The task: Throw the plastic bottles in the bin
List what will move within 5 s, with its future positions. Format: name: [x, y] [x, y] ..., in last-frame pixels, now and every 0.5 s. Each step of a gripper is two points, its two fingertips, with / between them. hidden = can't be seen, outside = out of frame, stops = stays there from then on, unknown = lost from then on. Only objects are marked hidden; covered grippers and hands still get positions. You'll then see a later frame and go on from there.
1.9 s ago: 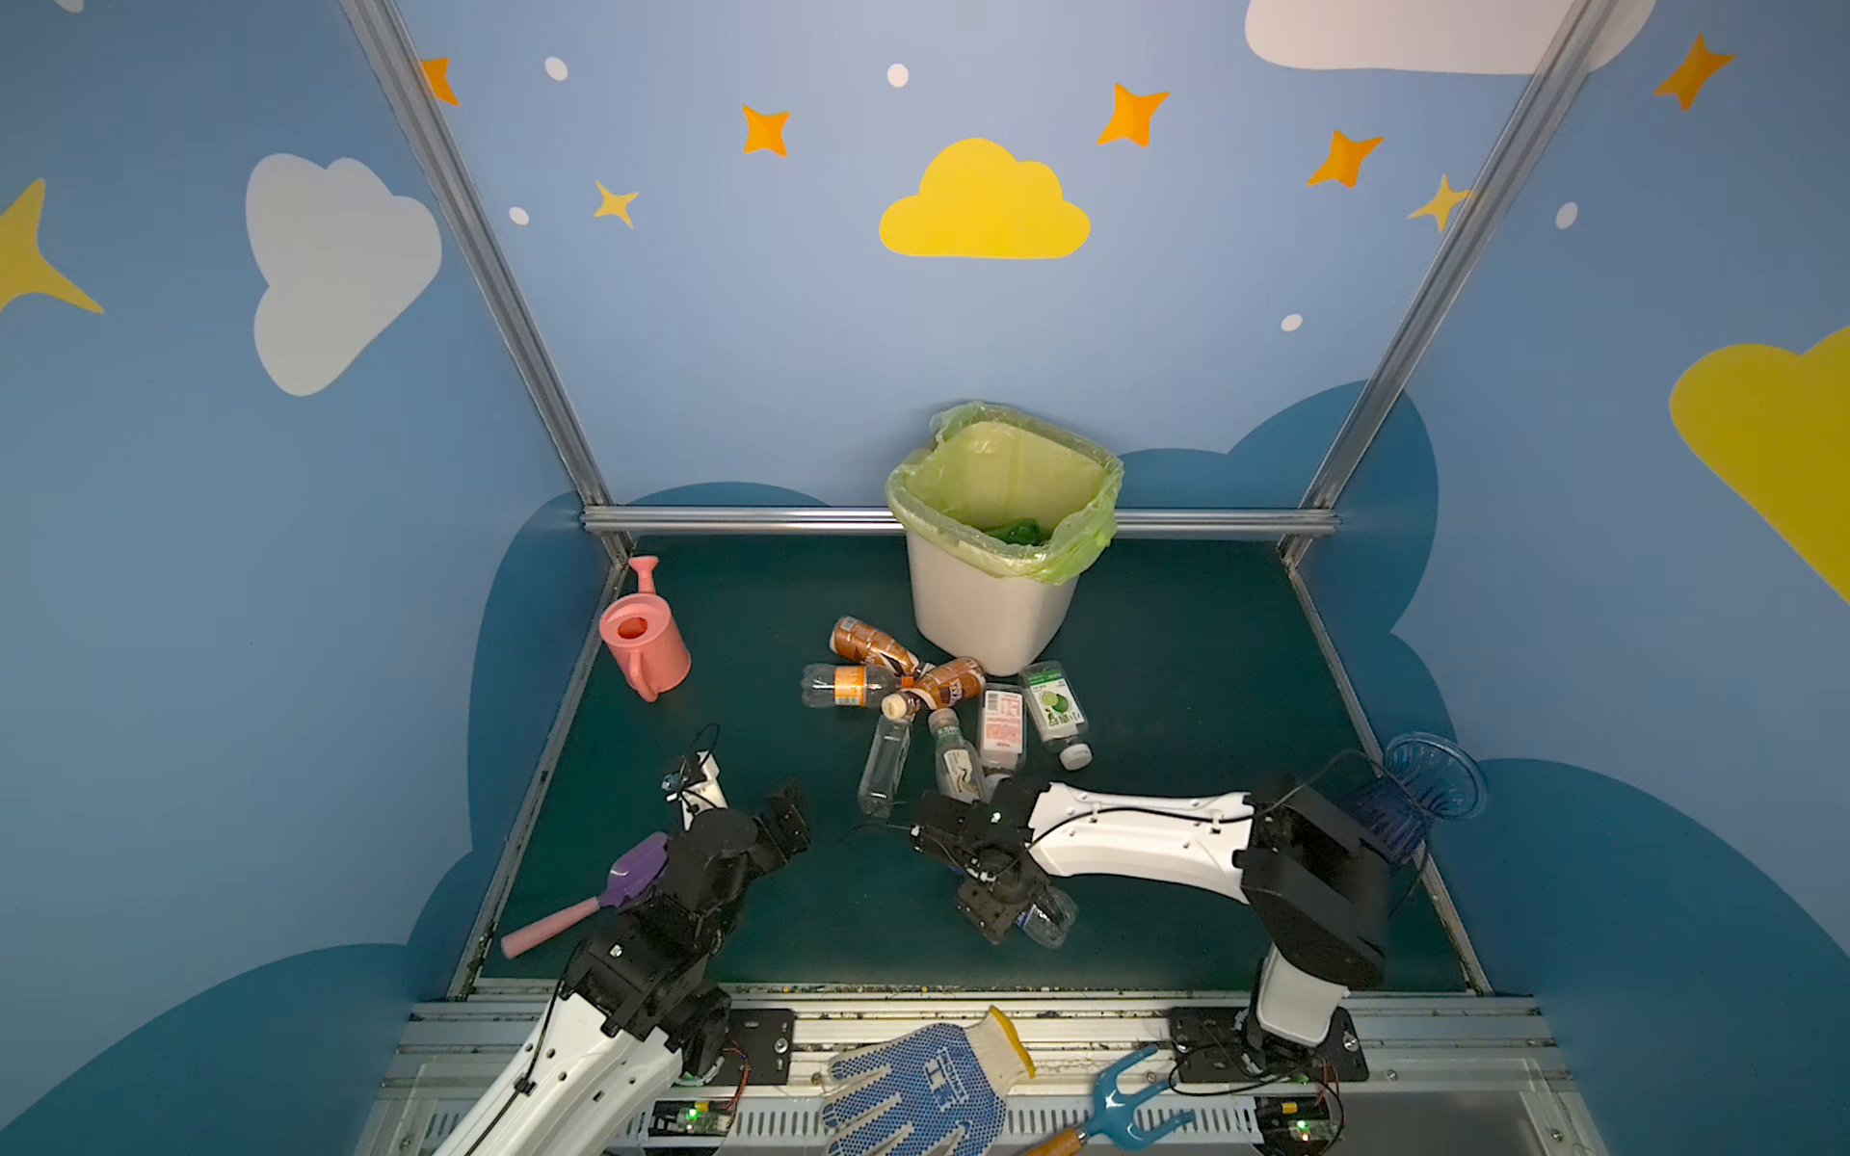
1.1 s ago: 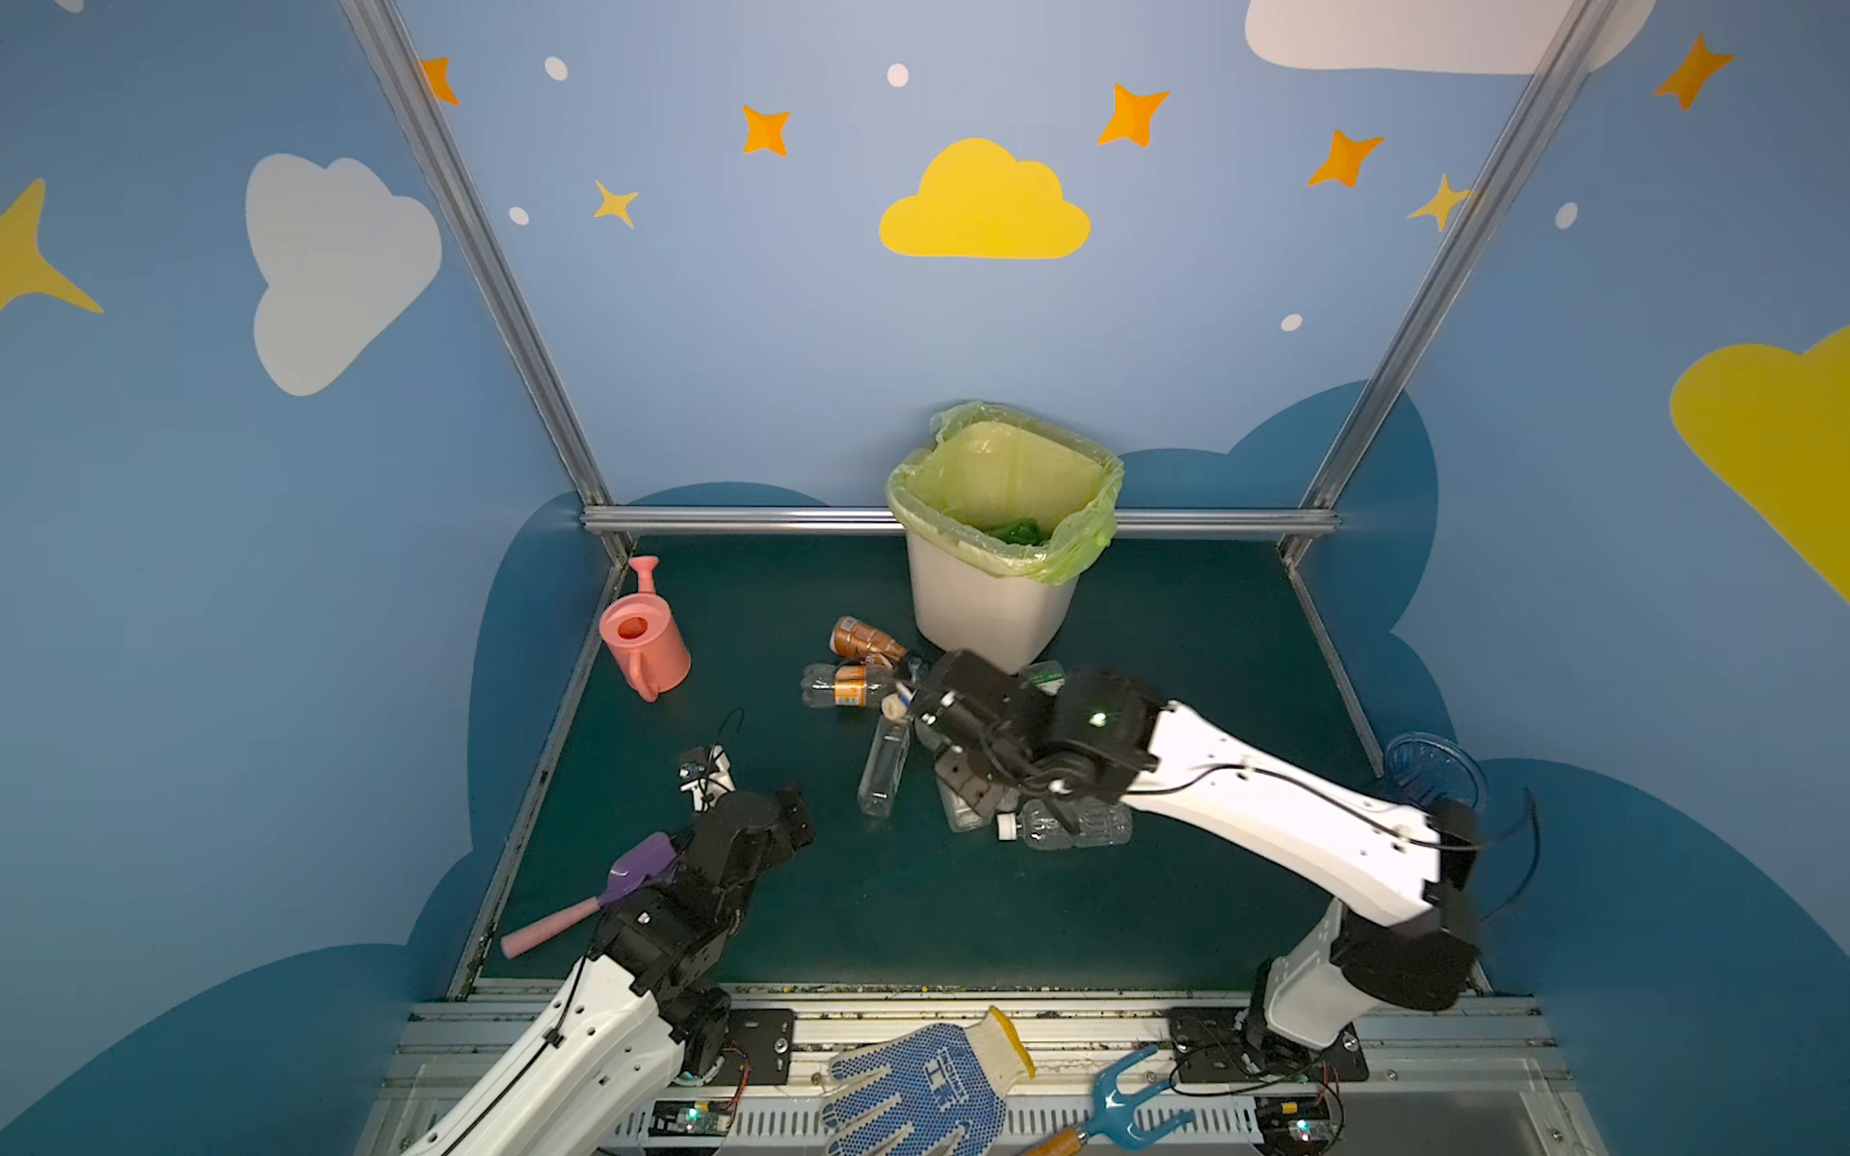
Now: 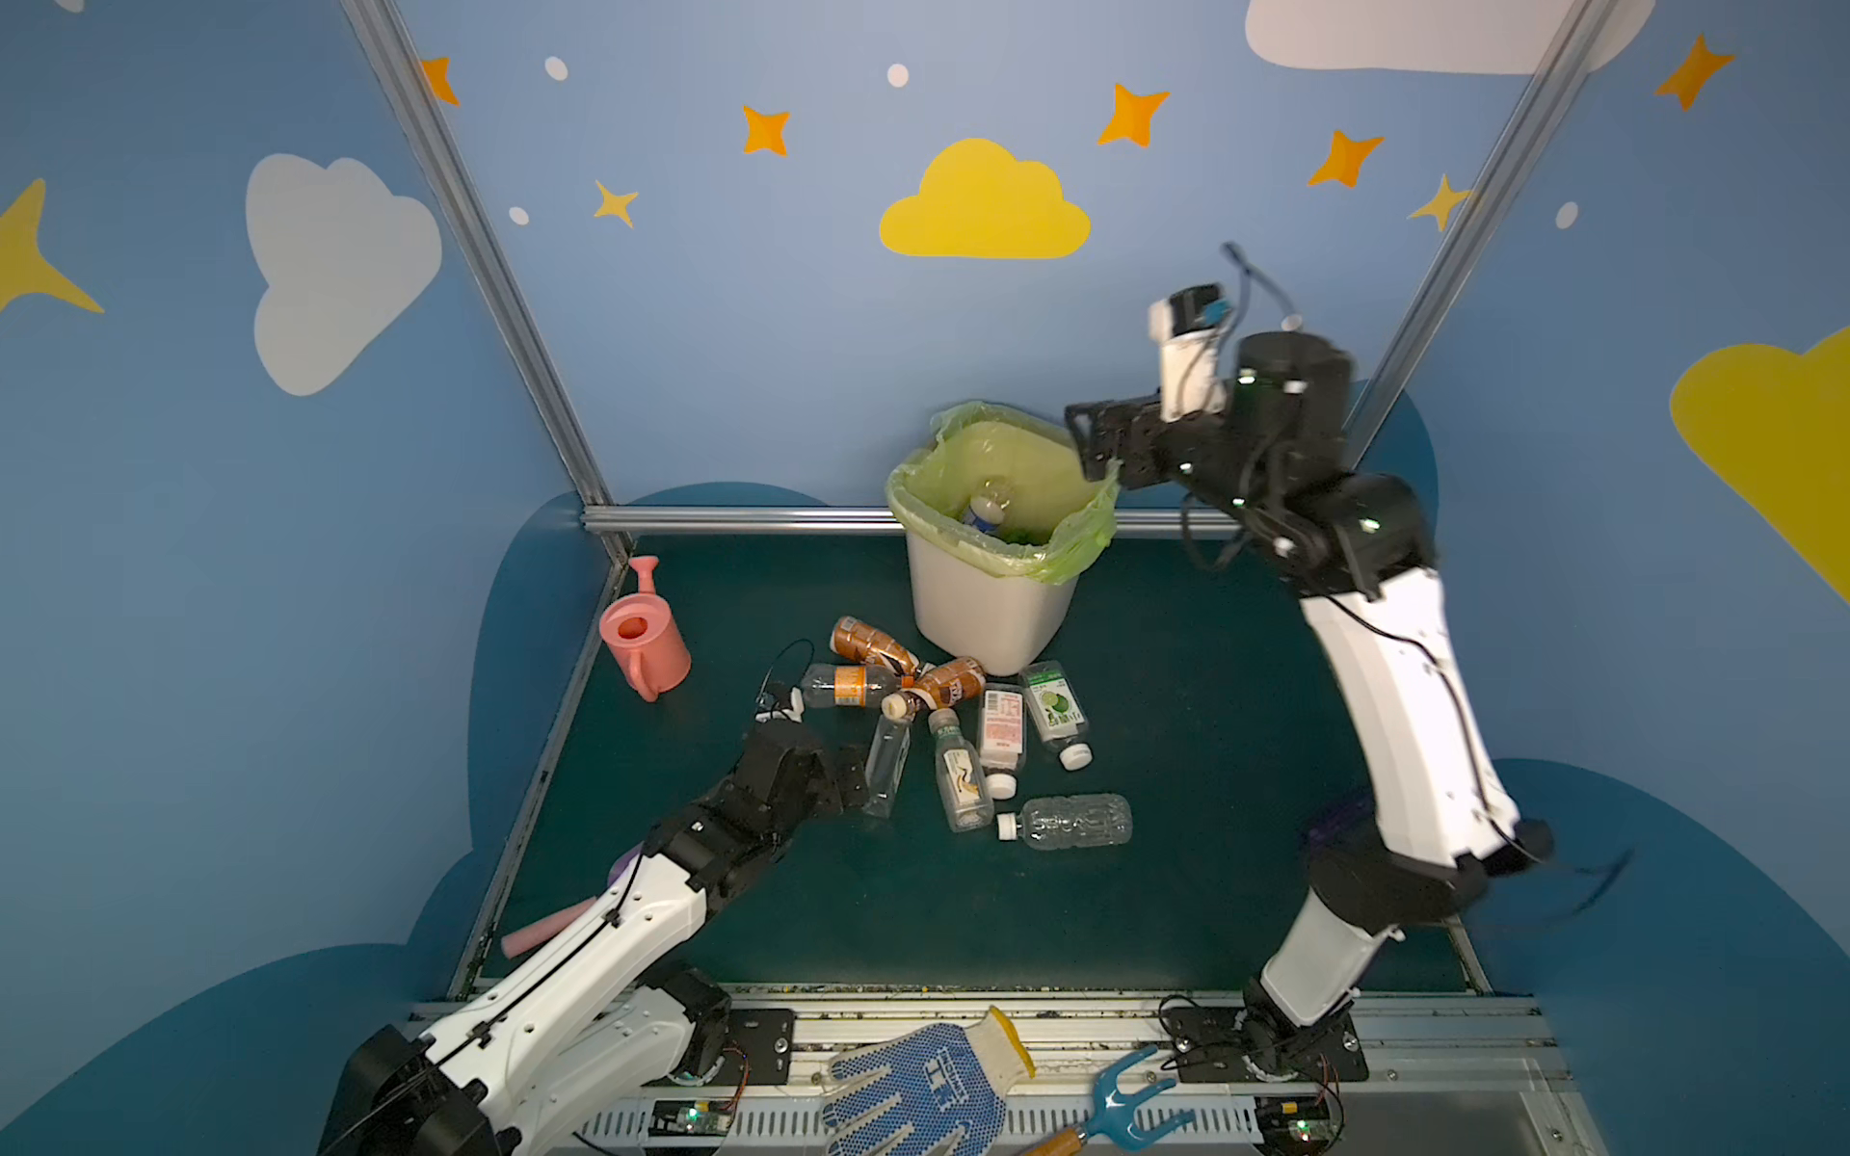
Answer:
clear square bottle with green label: [884, 757] [884, 757] [884, 757] [880, 764] [867, 780] [848, 809] [840, 824] [840, 824] [827, 711] [786, 430] [969, 508]
left gripper: [861, 749]/[864, 803] [901, 743]/[897, 799] [900, 743]/[919, 781] [861, 767]/[915, 783] [844, 783]/[899, 798] [821, 807]/[876, 820] [812, 816]/[872, 827] [812, 819]/[874, 827] [799, 718]/[856, 717] [752, 462]/[823, 436] [984, 463]/[994, 509]
right gripper: [1081, 474]/[1069, 410] [1199, 473]/[1272, 449] [1194, 676]/[1217, 631] [1205, 728]/[1235, 688] stops

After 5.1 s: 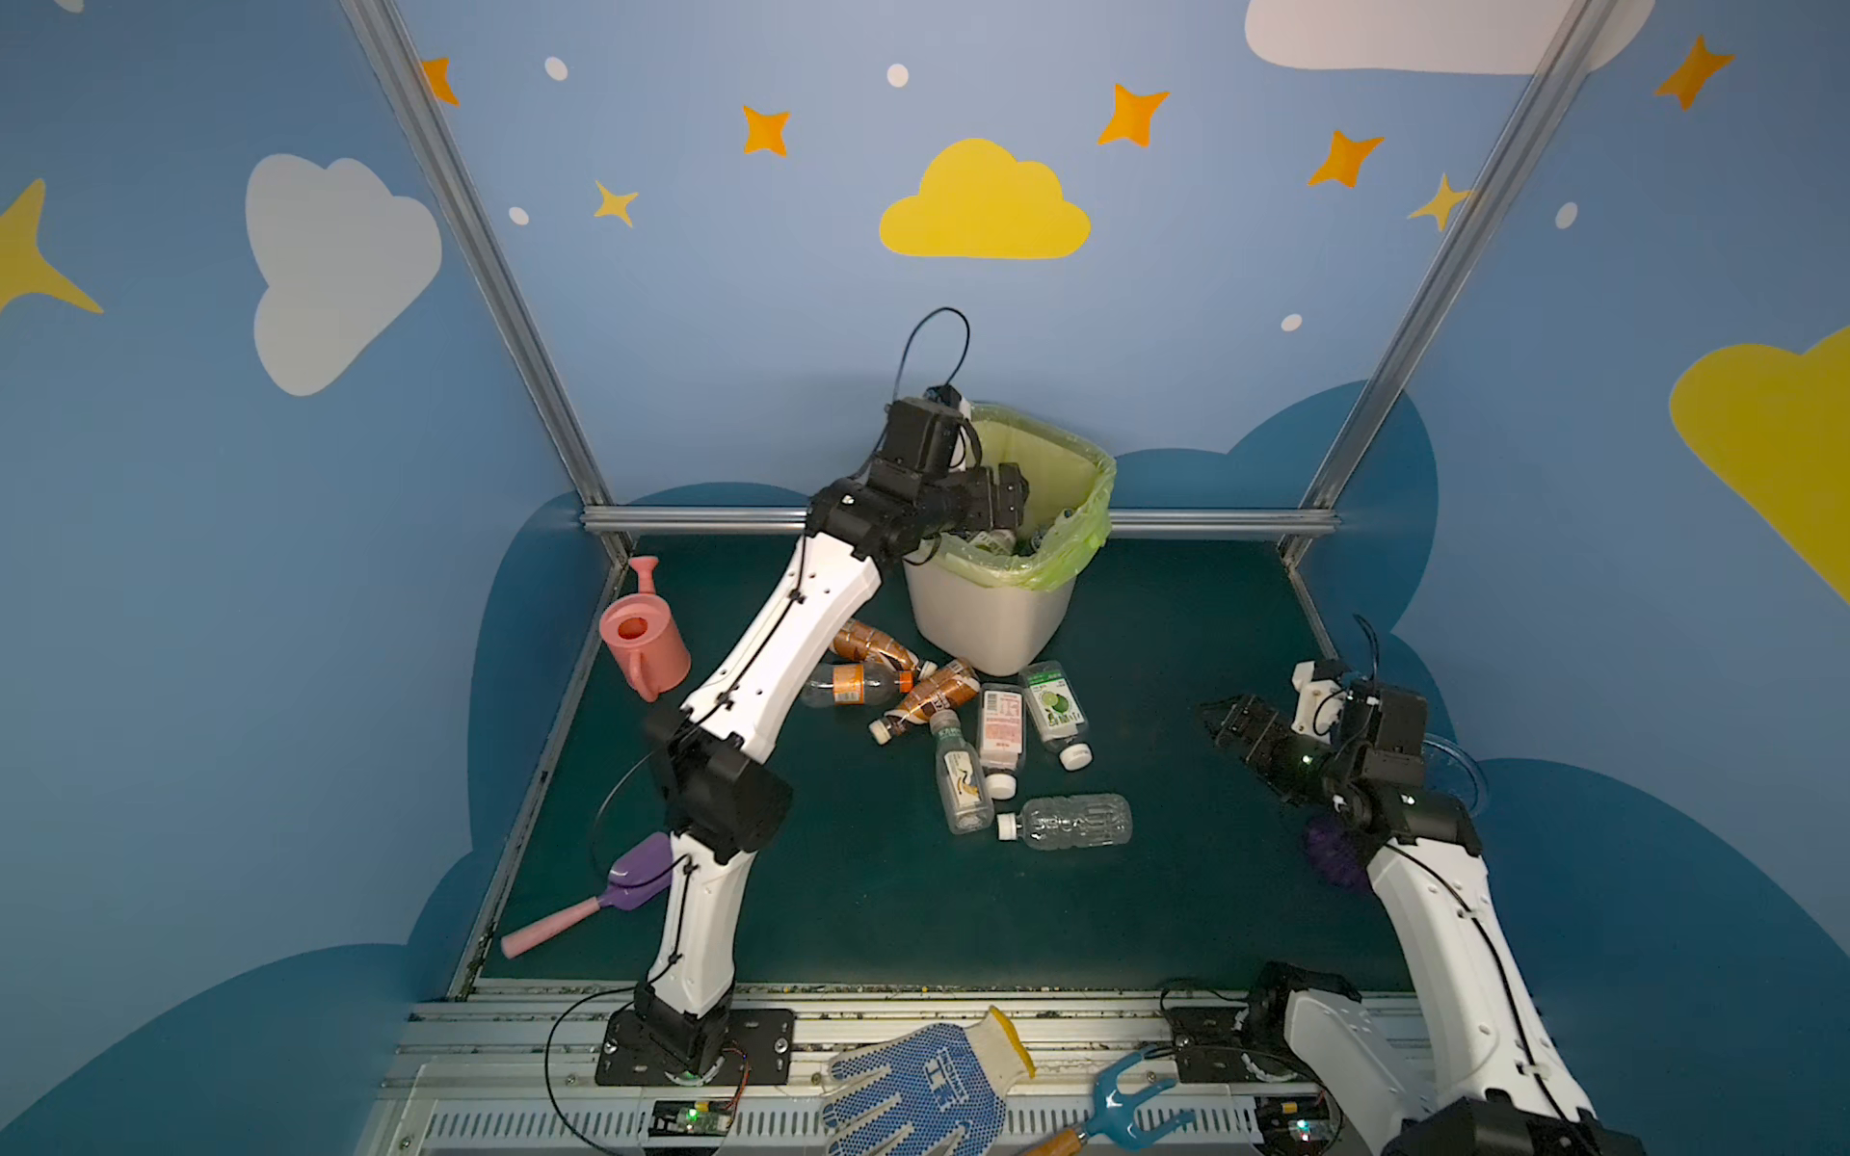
clear unlabeled bottle with white cap: [1067, 821] [1067, 821] [1067, 821] [1067, 821] [1073, 827] [1087, 832] [1106, 817] [1126, 788] [1199, 632] [1168, 450] [1033, 462]
left gripper: [1020, 468]/[1020, 526] [880, 404]/[961, 409] [889, 658]/[891, 718] [832, 773]/[845, 830] [822, 792]/[840, 846] [825, 799]/[841, 853] [829, 801]/[843, 854] [832, 801]/[847, 853] [839, 797]/[850, 851] [856, 784]/[865, 838] [875, 776]/[882, 829]
right gripper: [1205, 731]/[1240, 694] [1198, 757]/[1238, 726] [1138, 807]/[1185, 779] [1075, 825]/[1100, 787] [1099, 854]/[1071, 796] [1112, 855]/[1085, 801] [1129, 836]/[1102, 787] [1149, 805]/[1120, 762] [1212, 653]/[1185, 602] [1176, 468]/[1149, 412] [1139, 421]/[1116, 360]

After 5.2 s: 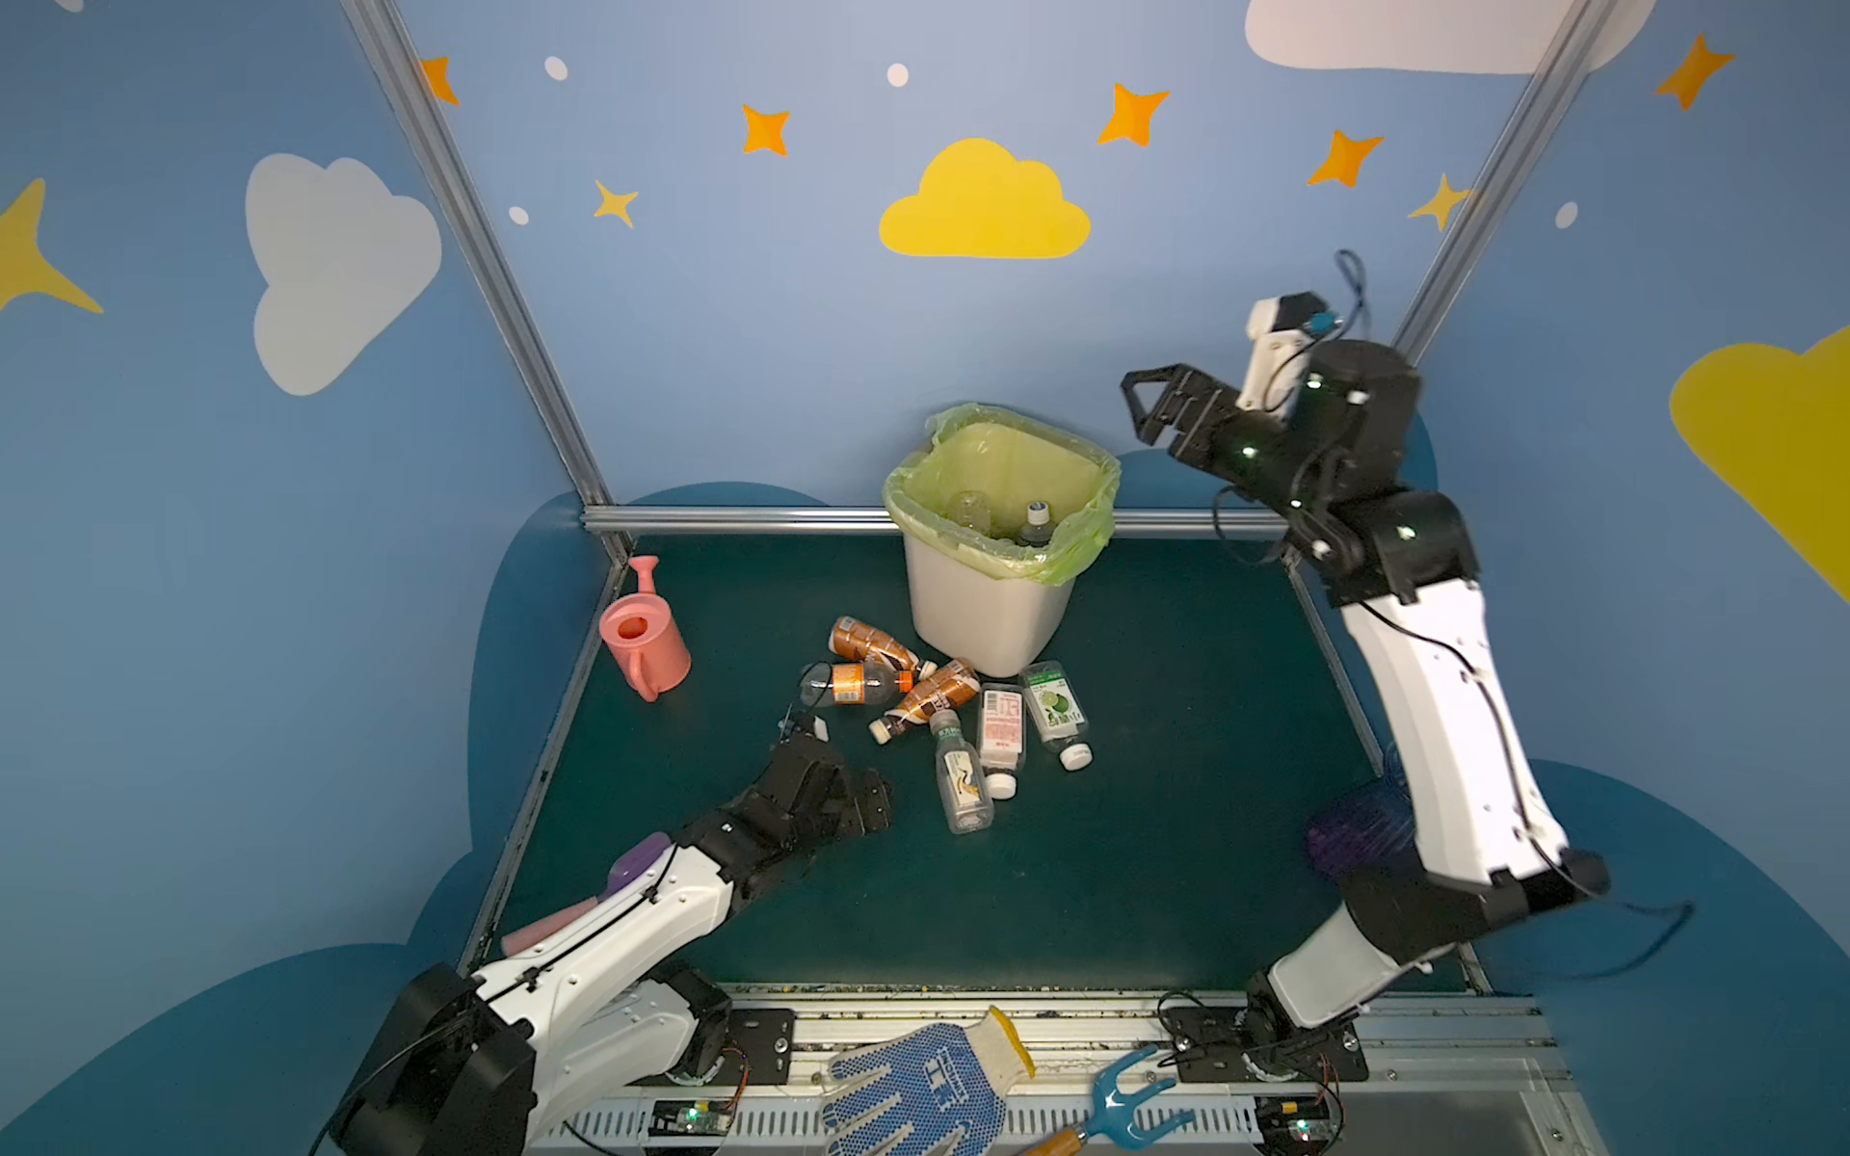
clear bottle with cream label: [960, 772] [960, 772] [956, 774] [948, 778] [922, 814] [907, 827] [903, 827] [902, 827] [902, 829] [905, 739] [986, 571]
left gripper: [882, 775]/[887, 829] [952, 761]/[950, 816] [947, 777]/[985, 807] [933, 790]/[990, 807] [898, 826]/[954, 843] [890, 838]/[949, 858] [888, 827]/[949, 847] [878, 821]/[944, 846] [878, 823]/[933, 847] [879, 746]/[928, 759] [994, 541]/[1005, 584]
right gripper: [1145, 439]/[1124, 376] [1145, 599]/[1168, 552] [1183, 697]/[1215, 658] [1202, 742]/[1237, 707] stops

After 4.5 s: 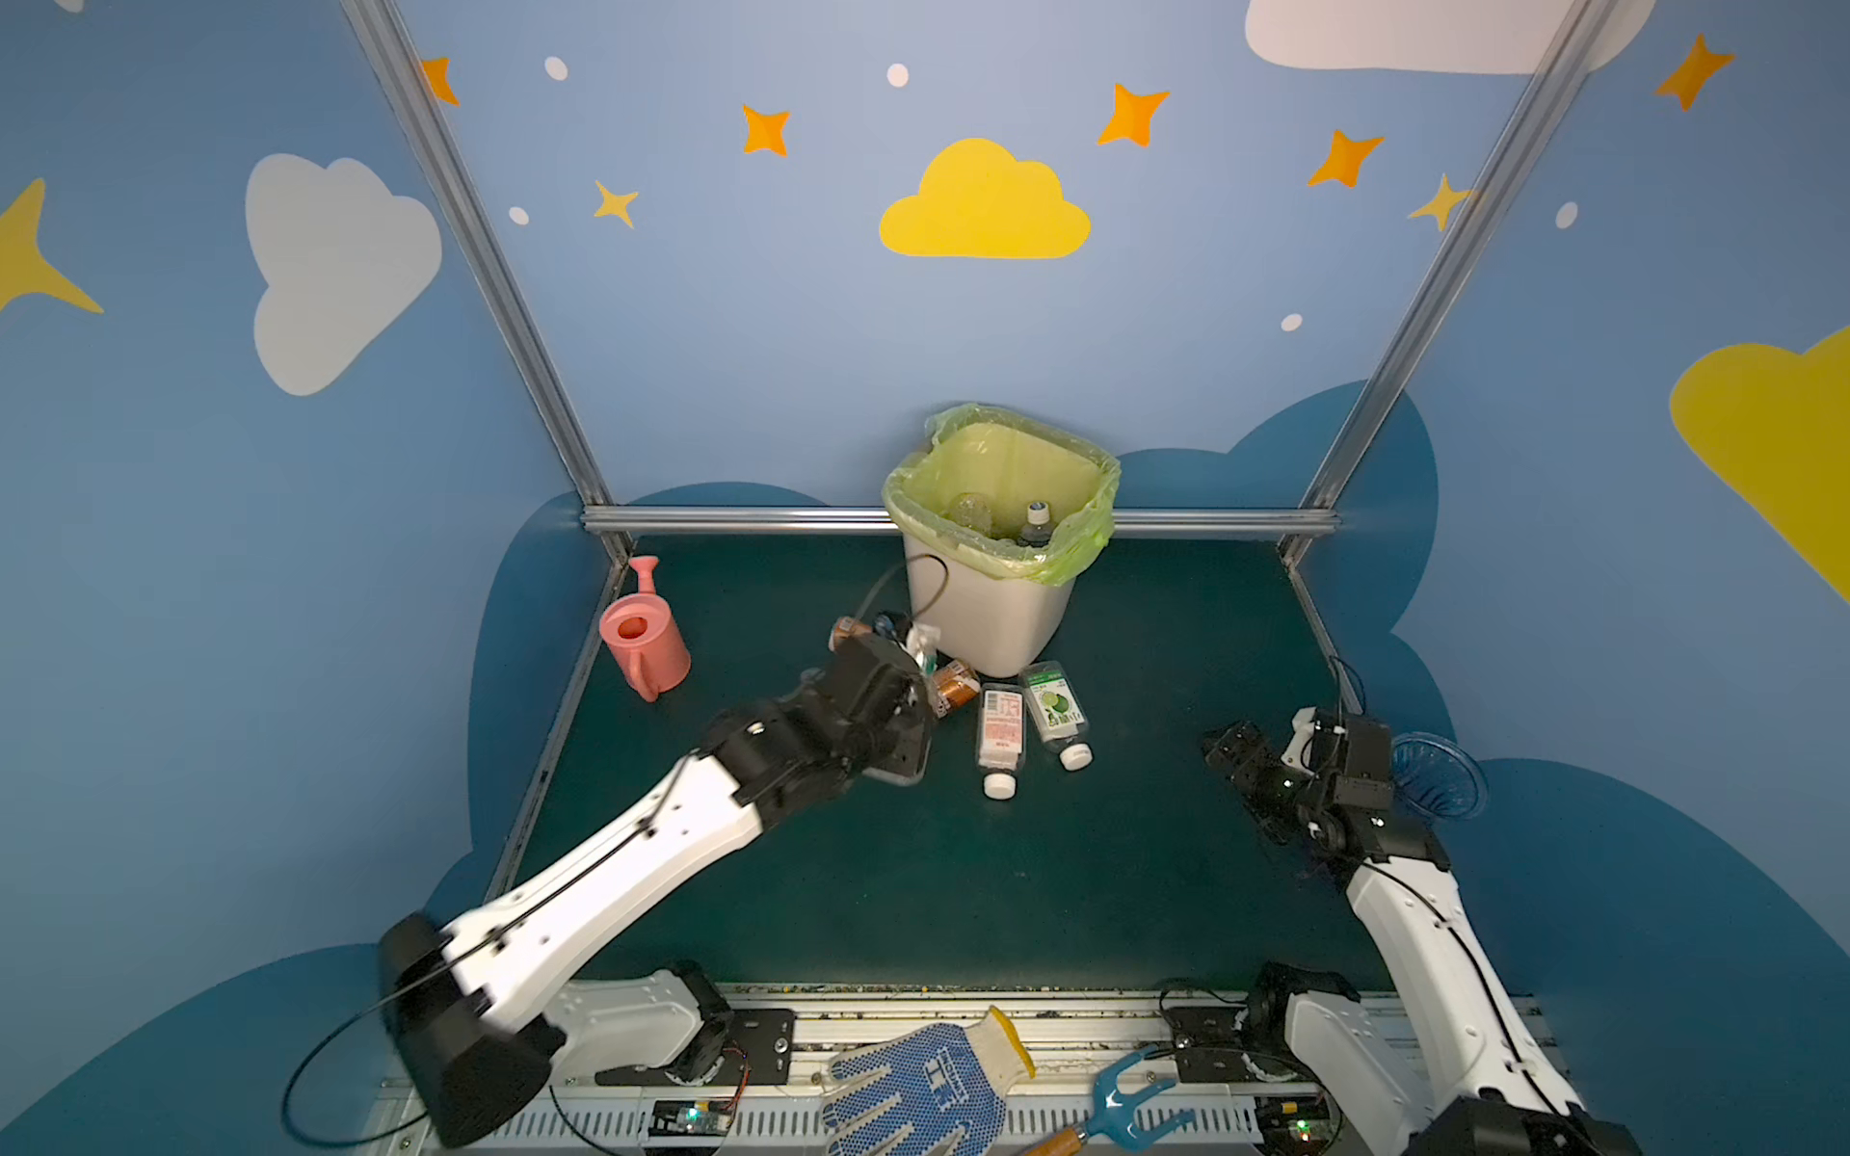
clear bottle with cream label: [905, 731] [992, 560] [1038, 502] stops
clear bottle with pink label: [1000, 737] [1000, 737] [1000, 737] [1000, 737] [1000, 737] [1000, 739] [1011, 757] [1024, 784] [1031, 795] [1034, 774] [1164, 554]
left gripper: [879, 740]/[928, 751] [1003, 527]/[1011, 572] [936, 433]/[993, 462] [855, 586]/[899, 625] [818, 760]/[832, 815] [799, 789]/[820, 840] [792, 804]/[815, 853] [794, 806]/[817, 855] [795, 806]/[818, 855] [795, 806]/[818, 855] [817, 797]/[836, 849]
right gripper: [1200, 754]/[1234, 722] [1200, 742]/[1234, 710] [1184, 740]/[1217, 705] [1106, 743]/[1131, 702] [1003, 743]/[1017, 694] [984, 743]/[1036, 733] [984, 757]/[1049, 762] [985, 775]/[1059, 777] [988, 777]/[1064, 775] [1001, 757]/[1068, 754] [1130, 542]/[1198, 554]

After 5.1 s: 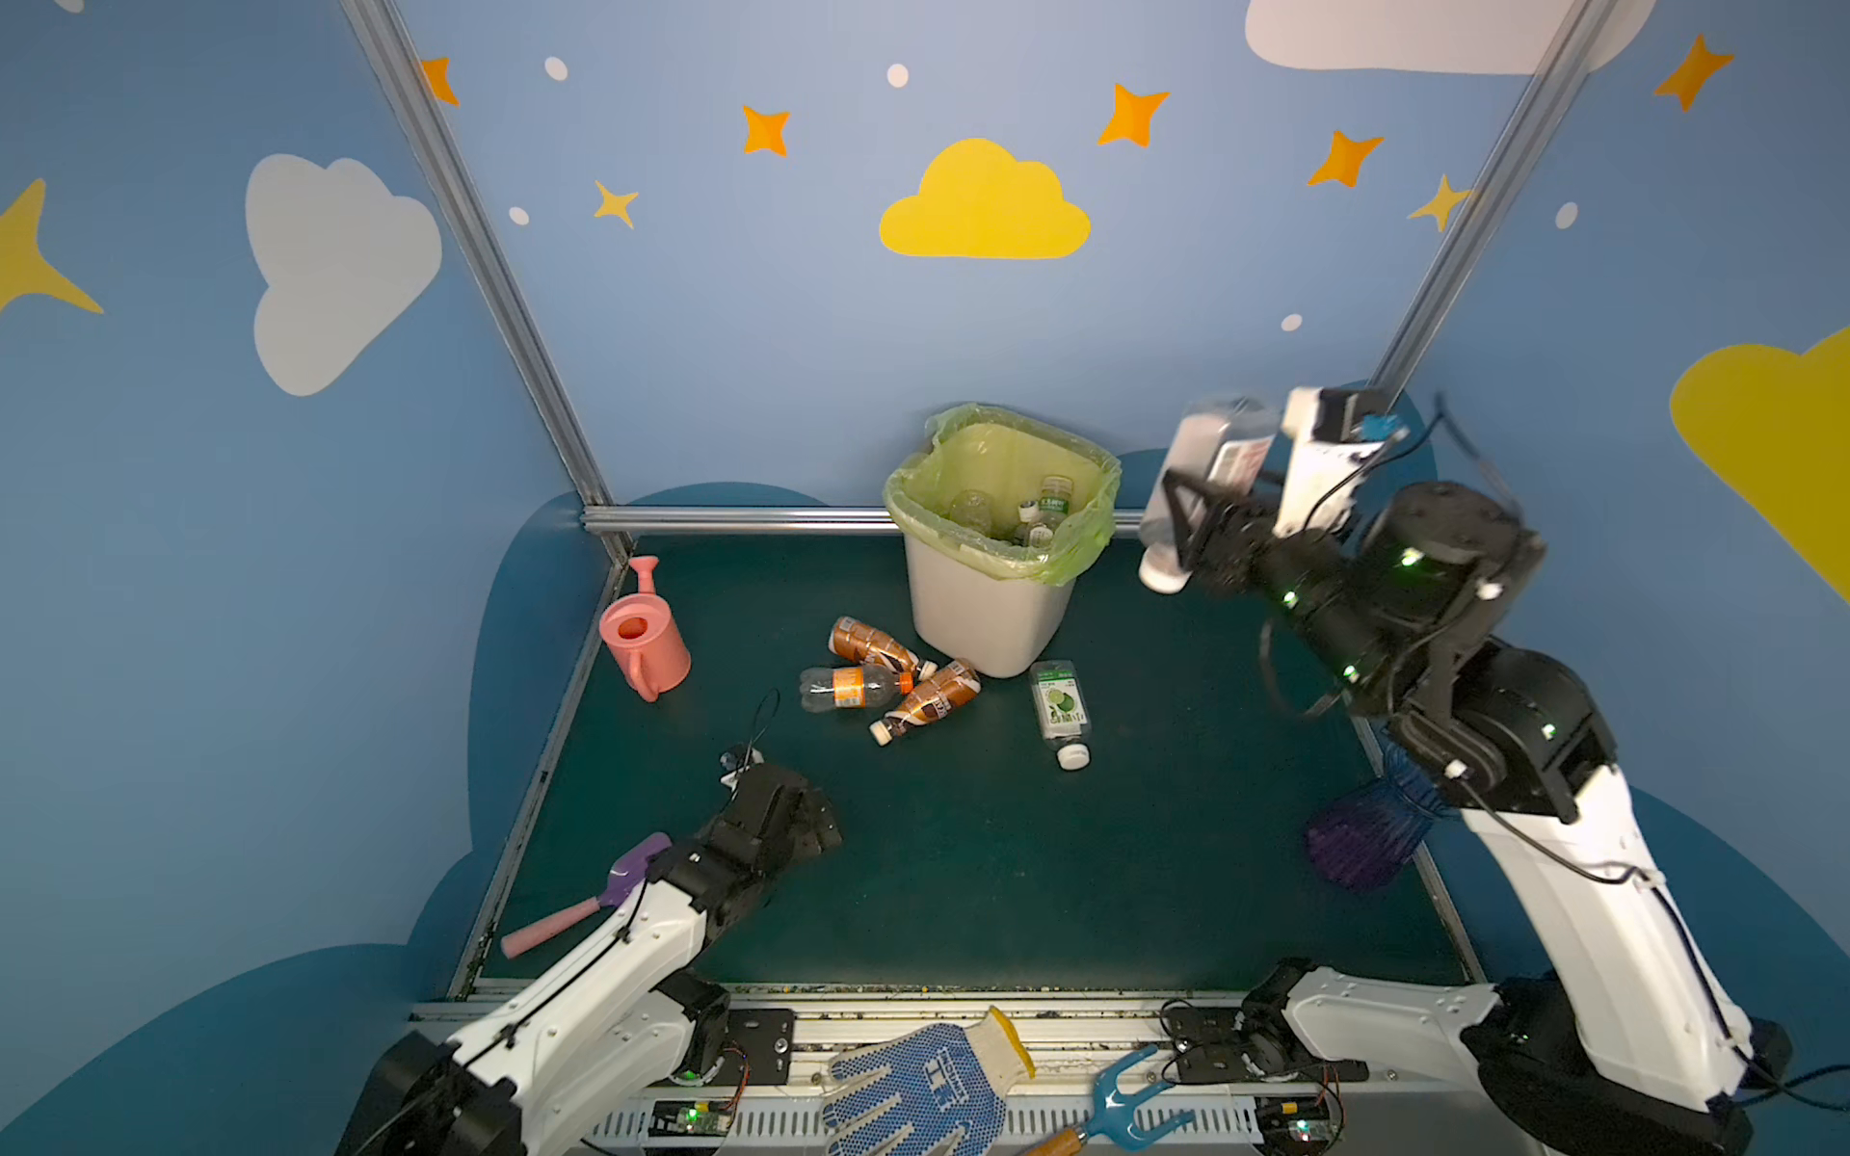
clear bottle with pink label: [1202, 491] [997, 506] stops
clear bottle with lime label: [1061, 711] [1061, 711] [1061, 711] [1061, 711] [1057, 711] [1058, 718] [1064, 734] [1069, 788] [1069, 795] [1070, 794] [1111, 720]
left gripper: [824, 795]/[841, 847] [861, 754]/[870, 809] [867, 749]/[873, 806] [887, 746]/[887, 803] [865, 761]/[869, 817] [848, 771]/[855, 825] [838, 775]/[847, 829] [831, 780]/[842, 833] [839, 778]/[847, 833] [841, 768]/[846, 826] [844, 756]/[849, 813]
right gripper: [1168, 480]/[1237, 497] [986, 503]/[994, 451] [1174, 454]/[1266, 462] [1101, 746]/[1113, 696] [1049, 740]/[1092, 723] [1028, 745]/[1088, 746] [1044, 763]/[1104, 766] [1044, 801]/[1112, 803] [1034, 766]/[1108, 769] [1034, 768]/[1111, 768] [1080, 699]/[1145, 700]

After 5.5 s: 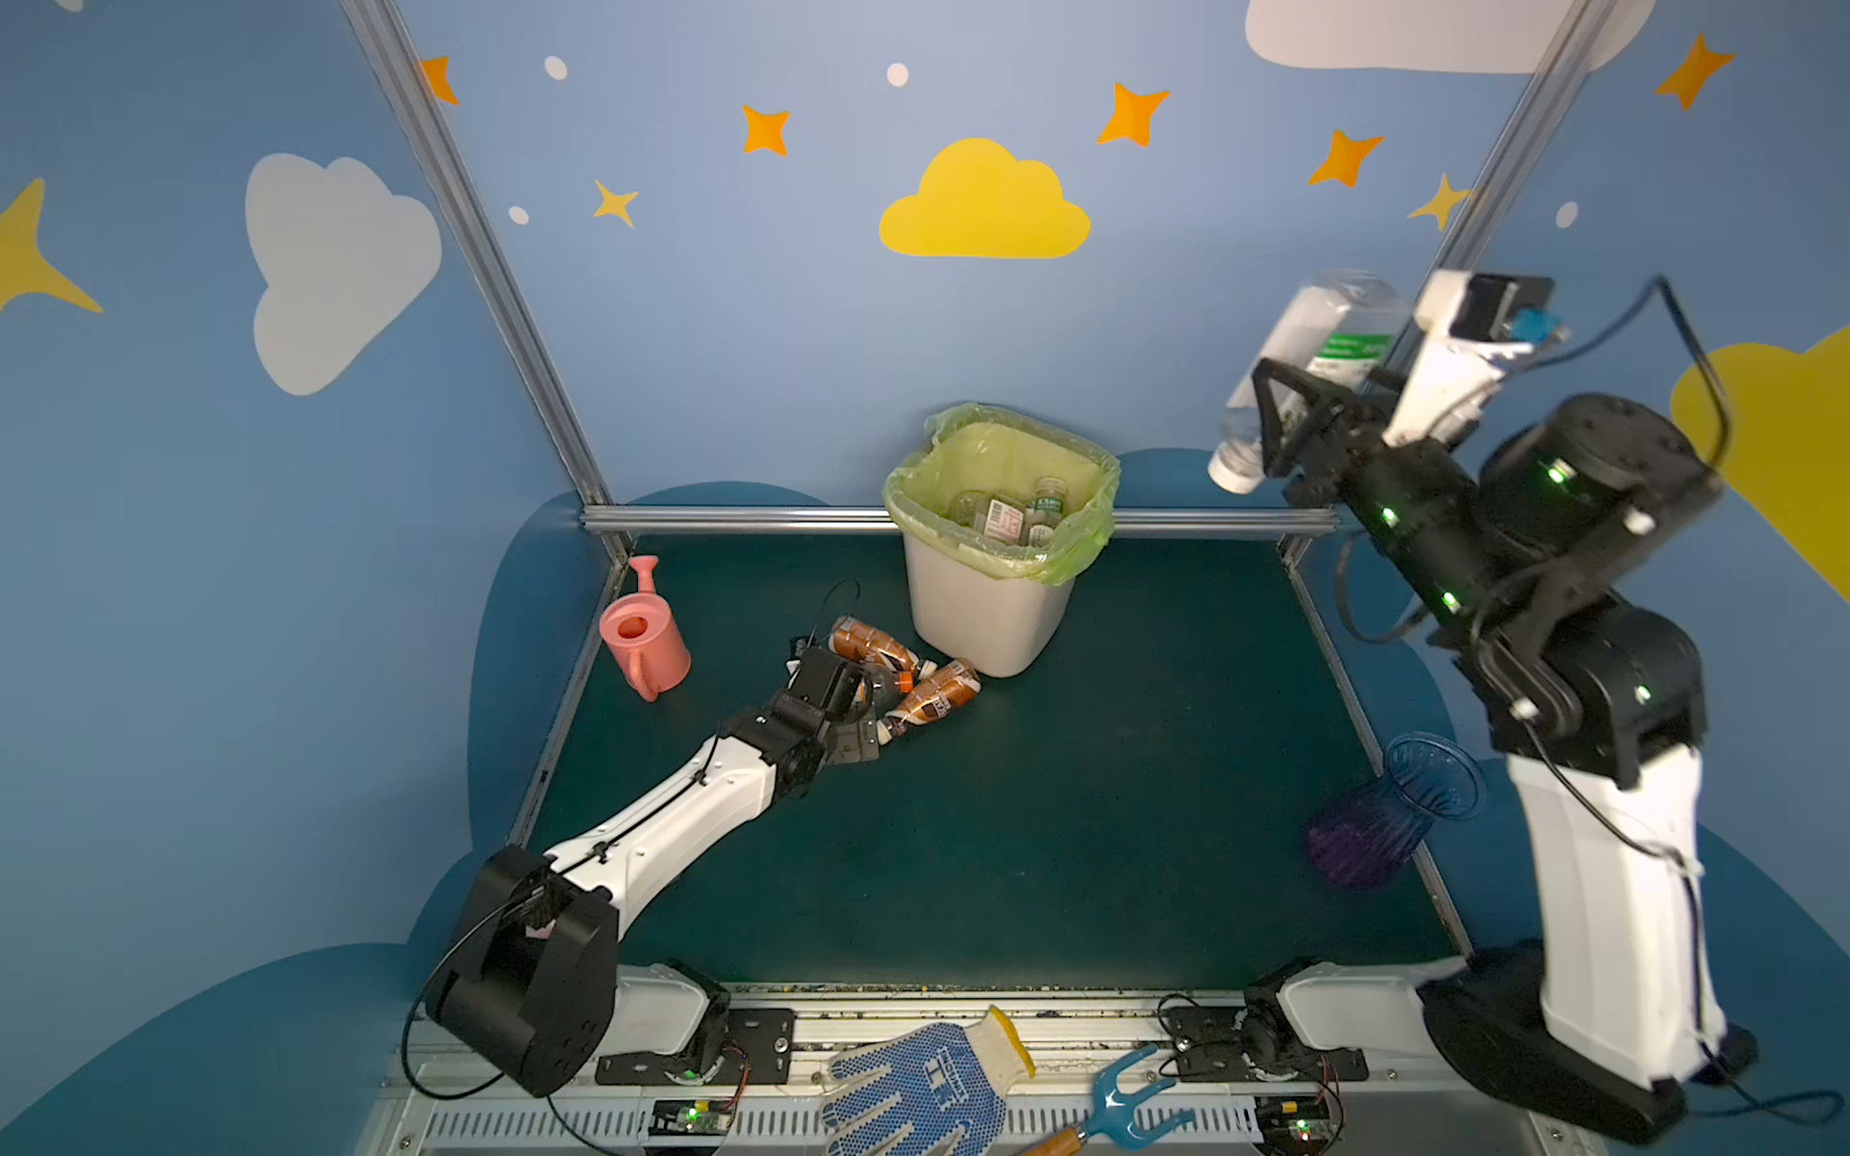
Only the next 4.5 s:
clear bottle with lime label: [1307, 376] [989, 506] stops
brown coffee bottle: [928, 699] [928, 699] [928, 699] [928, 699] [934, 708] [945, 720] [953, 729] [929, 671] [873, 500] [1015, 433]
left gripper: [876, 708]/[876, 760] [899, 694]/[896, 746] [957, 691]/[945, 740] [986, 688]/[963, 734] [986, 696]/[963, 743] [994, 711]/[966, 751] [939, 720]/[973, 747] [910, 674]/[947, 698] [844, 532]/[893, 543] [997, 410]/[1046, 419]
right gripper: [1260, 364]/[1347, 387] [1017, 512]/[1023, 457] [1234, 523]/[1234, 460] [1226, 691]/[1254, 650] [1220, 711]/[1252, 673] [1217, 711]/[1249, 673] stops

